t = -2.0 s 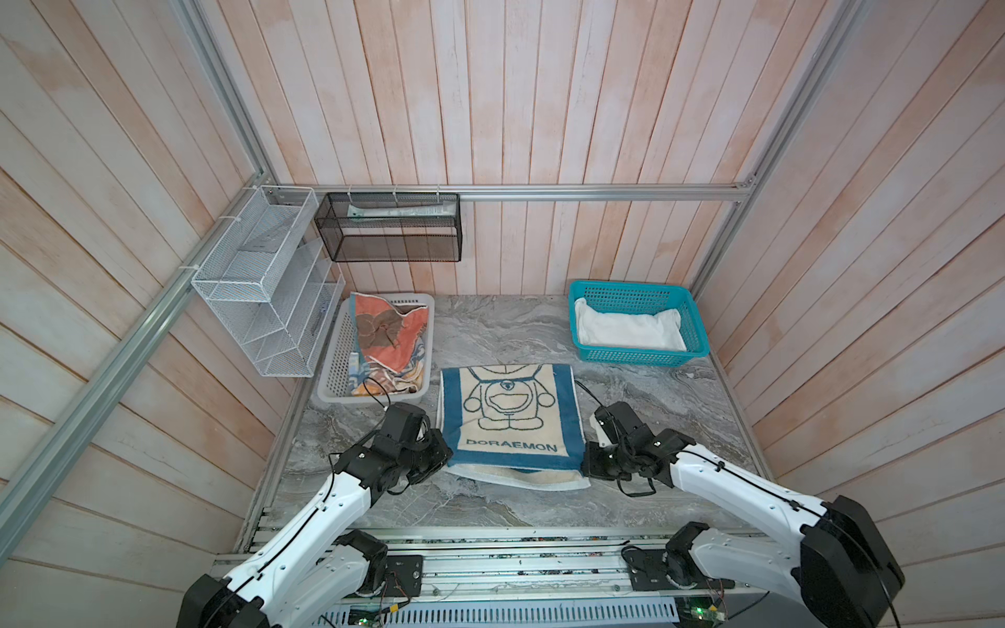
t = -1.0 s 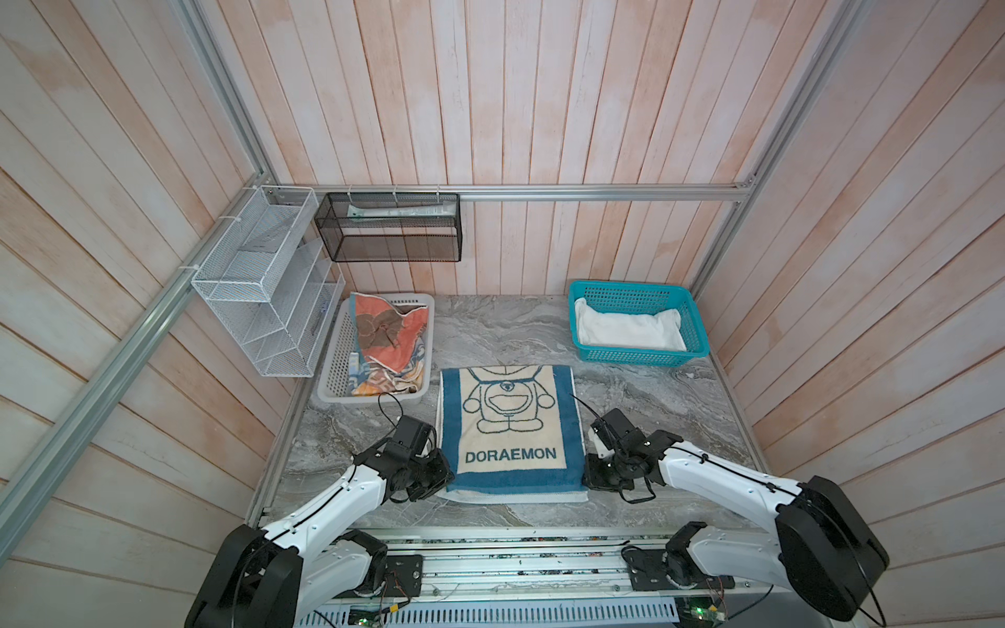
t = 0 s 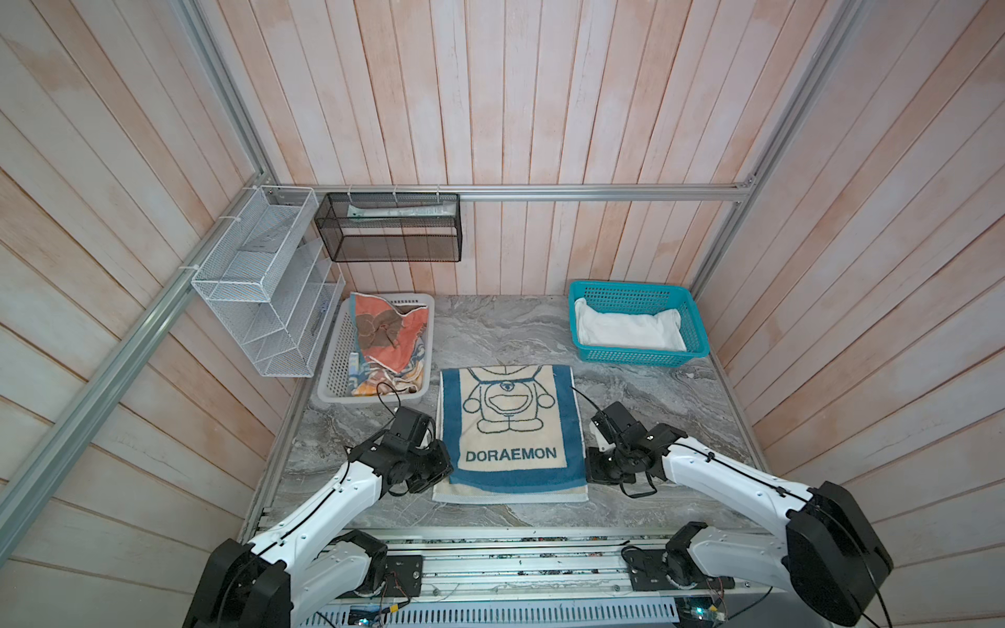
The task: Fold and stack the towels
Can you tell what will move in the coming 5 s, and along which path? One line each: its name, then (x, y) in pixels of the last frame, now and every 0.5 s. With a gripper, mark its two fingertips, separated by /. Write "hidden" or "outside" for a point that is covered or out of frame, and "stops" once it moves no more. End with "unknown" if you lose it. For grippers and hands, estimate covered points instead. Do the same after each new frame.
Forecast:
blue and cream Doraemon towel: (510, 433) (508, 436) (507, 444) (509, 447) (514, 453) stops
robot's left gripper: (451, 470)/(452, 469) (437, 454)/(437, 453) (417, 491)/(433, 479) (444, 487)/(446, 487) (448, 505)/(457, 502) (455, 403)/(471, 398) (444, 386)/(462, 382) (447, 390)/(464, 386) (459, 391)/(460, 391) (472, 394)/(472, 394) (486, 401)/(487, 401)
robot's right gripper: (588, 475)/(589, 475) (593, 470)/(593, 470) (583, 498)/(596, 500) (570, 494)/(576, 494) (581, 503)/(587, 503) (579, 408)/(592, 410) (567, 381)/(579, 382) (563, 377)/(575, 377) (568, 380)/(582, 380) (573, 395)/(587, 396) (580, 389)/(594, 394)

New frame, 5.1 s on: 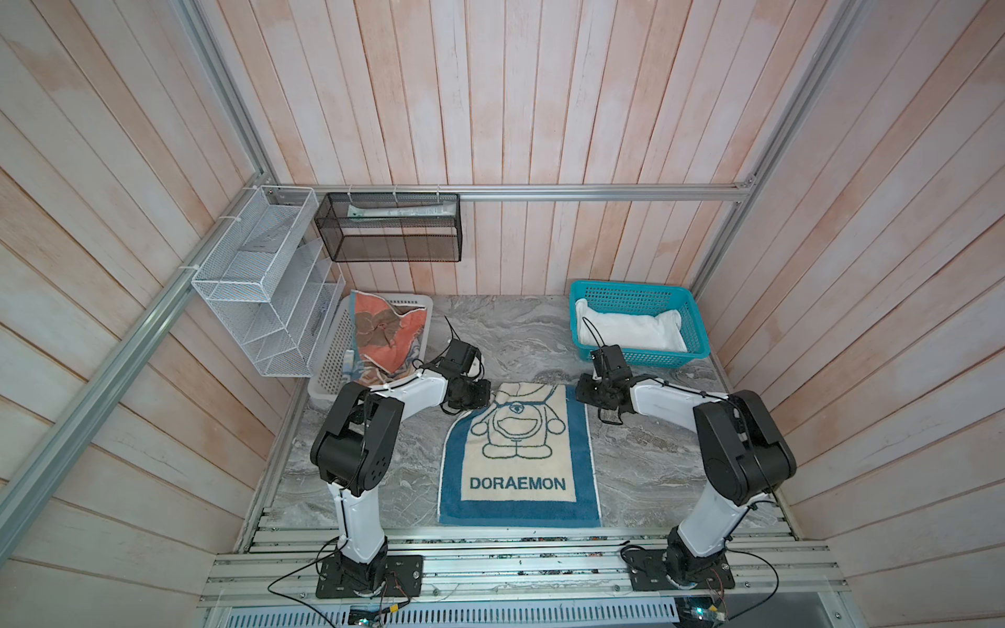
blue and cream Doraemon towel: (518, 454) (521, 443) (526, 435) (528, 447) (528, 449) (528, 449) (528, 451) (528, 456) (527, 459) (526, 452) (527, 439)
robot's left gripper: (486, 401)/(487, 401) (471, 382)/(471, 382) (468, 365)/(468, 365) (446, 437)/(459, 435) (446, 456)/(462, 450) (459, 463)/(463, 461) (457, 450)/(457, 450) (454, 477)/(454, 476) (430, 492)/(444, 481) (509, 466)/(519, 464) (553, 471)/(562, 469)
robot's right gripper: (577, 390)/(590, 394) (579, 383)/(579, 383) (589, 361)/(589, 361) (598, 430)/(612, 435) (594, 443)/(610, 450) (592, 446)/(593, 446) (600, 432)/(600, 432) (603, 458)/(603, 458) (604, 455)/(627, 465) (588, 454)/(610, 465) (576, 450)/(589, 457)

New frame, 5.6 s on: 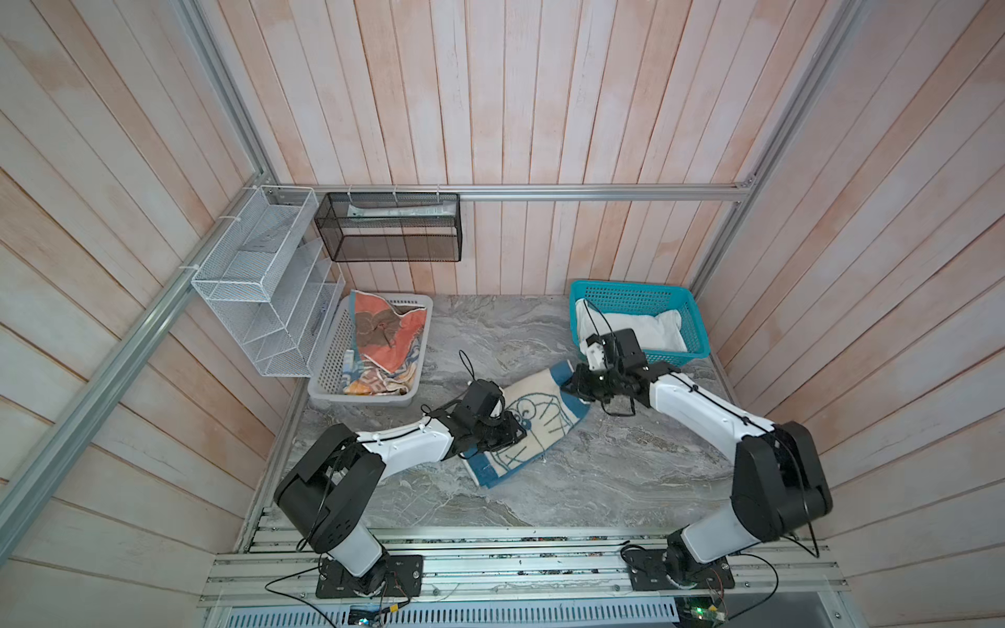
blue and cream Doraemon towel: (528, 424) (545, 346) (543, 357) (547, 358) (576, 332) (588, 337) (597, 345) (609, 355) stops
teal plastic basket: (636, 323) (636, 323) (621, 344) (618, 355) stops
folded white towel: (630, 328) (630, 328) (618, 351) (615, 364) stops
robot's left gripper: (517, 438)/(526, 435) (503, 433)/(512, 430) (506, 436)/(515, 432) (505, 424)/(513, 420) (498, 425)/(507, 422) (497, 429)/(506, 426) (496, 437)/(505, 434) (497, 438)/(506, 434) (491, 419)/(502, 416) (403, 357)/(429, 348) (370, 364)/(396, 354)
robot's right gripper: (562, 388)/(563, 388) (570, 295)/(571, 295) (574, 356)/(575, 357) (571, 340)/(572, 341) (613, 286)/(614, 286) (634, 309)/(636, 309) (643, 335)/(644, 335) (652, 332)/(653, 332) (653, 330)/(673, 328) (620, 364)/(640, 363) (586, 438)/(603, 438)

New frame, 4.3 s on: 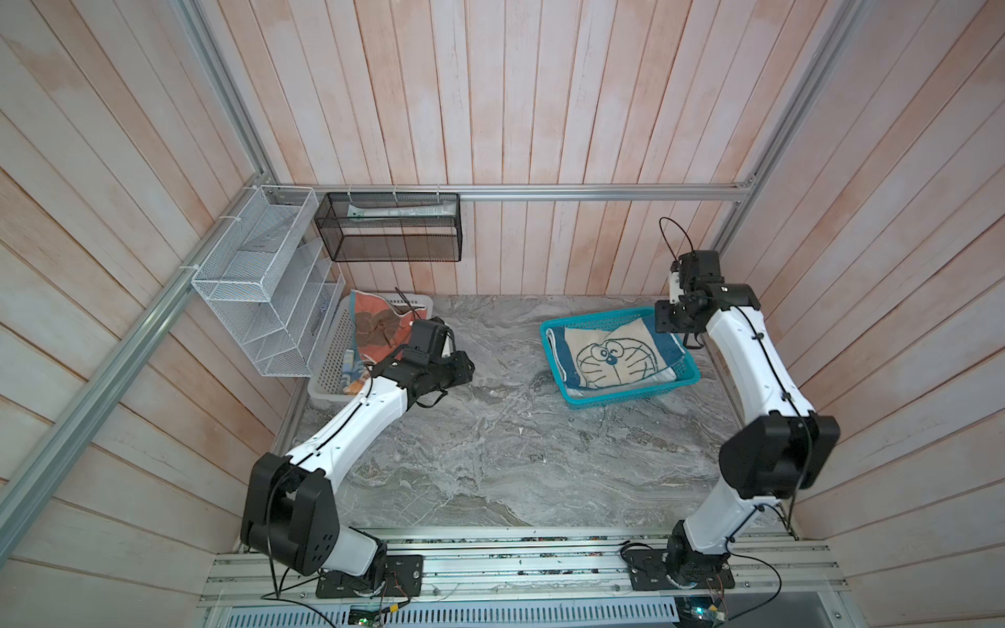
blue and cream Doraemon towel: (616, 356) (617, 355) (617, 355) (609, 323) stops
orange and brown bear towel: (388, 331) (388, 331) (388, 331) (389, 327) (397, 284) (502, 369) (507, 396) (507, 396) (506, 394) (512, 396) (528, 388)
teal plastic basket: (619, 356) (619, 356) (619, 356) (611, 327) stops
robot's left gripper: (457, 372)/(473, 368) (375, 366)/(400, 356) (370, 361)/(390, 351) (375, 332)/(375, 332) (391, 259)/(391, 259) (453, 308)/(473, 304) (460, 398)/(475, 393) (446, 414)/(465, 409) (453, 412)/(467, 410) (465, 409)/(465, 409) (465, 342)/(466, 342)
robot's right gripper: (656, 323)/(679, 322) (587, 438)/(604, 437) (594, 409)/(608, 411) (596, 368)/(609, 369) (601, 343)/(614, 345) (607, 363)/(619, 364) (563, 437)/(575, 437) (533, 422)/(548, 420) (535, 415)/(535, 415) (551, 418)/(552, 418) (569, 374)/(569, 374)

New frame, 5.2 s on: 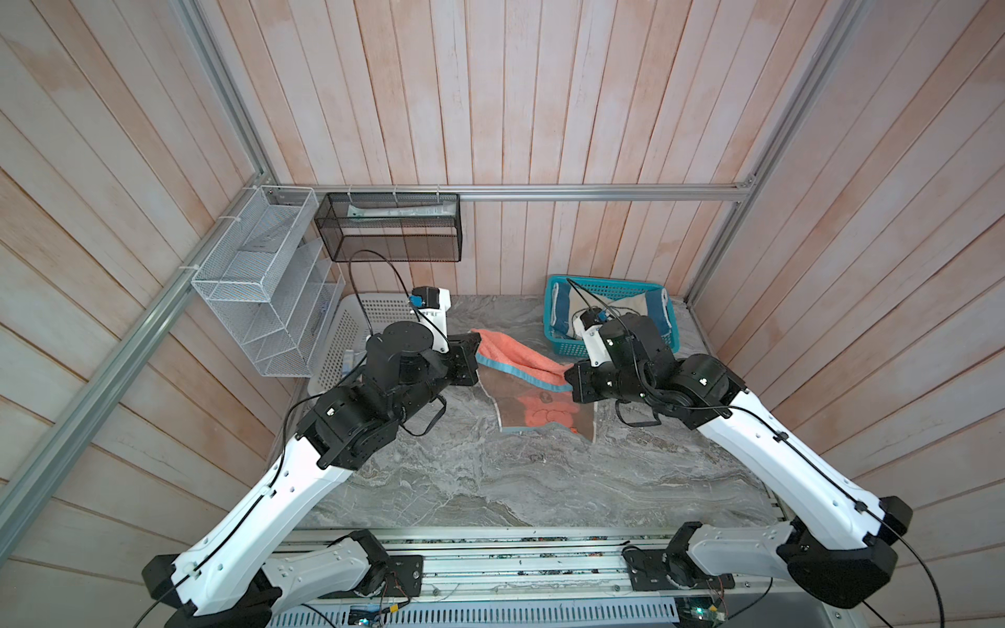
orange and brown bear towel: (534, 385) (518, 429) (512, 430) (512, 430) (507, 405) (484, 360) (489, 379) (495, 398) (497, 420) (509, 423) (513, 430)
robot's left gripper: (478, 337)/(478, 337) (469, 426)/(469, 426) (471, 429)/(471, 429) (469, 420)/(469, 419) (458, 353)/(458, 353) (430, 298)/(430, 298) (440, 293)/(441, 293) (458, 333)/(459, 333) (464, 404)/(464, 403) (479, 433)/(479, 433) (478, 407)/(478, 406)
robot's right gripper: (566, 376)/(566, 376) (553, 447)/(566, 446) (529, 451)/(545, 446) (519, 450)/(520, 449) (547, 376)/(548, 376) (585, 299)/(586, 299) (564, 283)/(564, 282) (539, 323)/(539, 323) (539, 408)/(540, 408) (550, 420)/(550, 420) (561, 405)/(561, 405)

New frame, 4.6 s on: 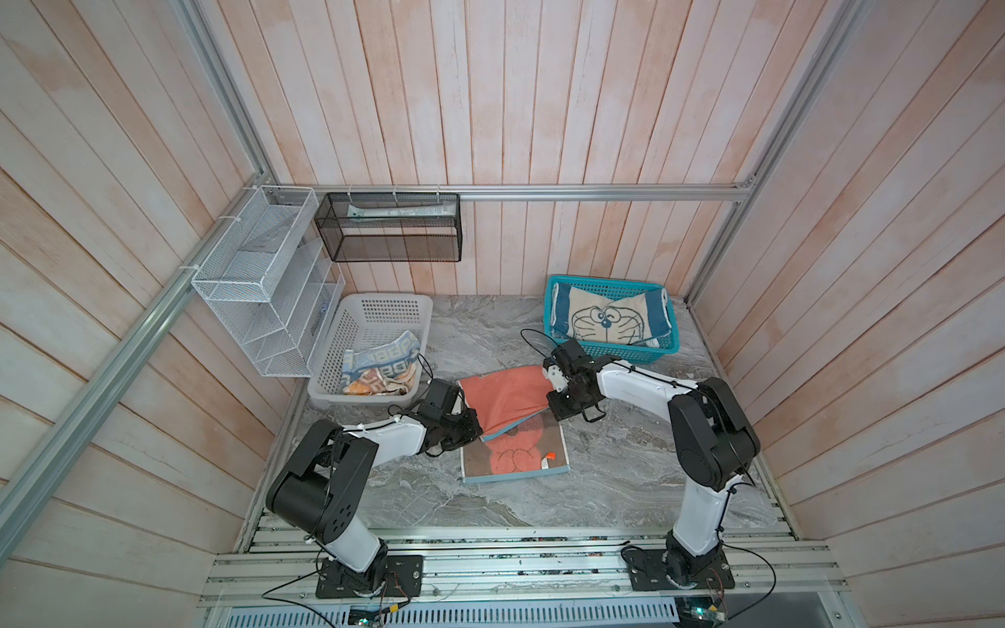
orange and brown bear towel: (512, 422) (513, 432) (512, 440) (510, 449) (510, 454) (510, 454) (510, 454) (511, 455) (512, 458) (512, 458) (512, 448)
robot's left gripper: (481, 432)/(481, 431) (474, 422)/(474, 422) (469, 444)/(469, 444) (461, 471)/(461, 470) (446, 472)/(457, 467) (451, 486)/(465, 480) (457, 486)/(457, 486) (453, 502)/(460, 498) (445, 433)/(463, 427) (446, 419)/(464, 412) (463, 413)/(464, 413)
robot's right gripper: (556, 412)/(557, 412) (558, 425)/(559, 425) (558, 448)/(558, 447) (555, 481)/(558, 479) (544, 484)/(556, 476) (547, 494)/(556, 490) (547, 498)/(556, 494) (554, 494)/(565, 490) (565, 419)/(579, 418) (545, 411)/(558, 410) (548, 407)/(548, 406)

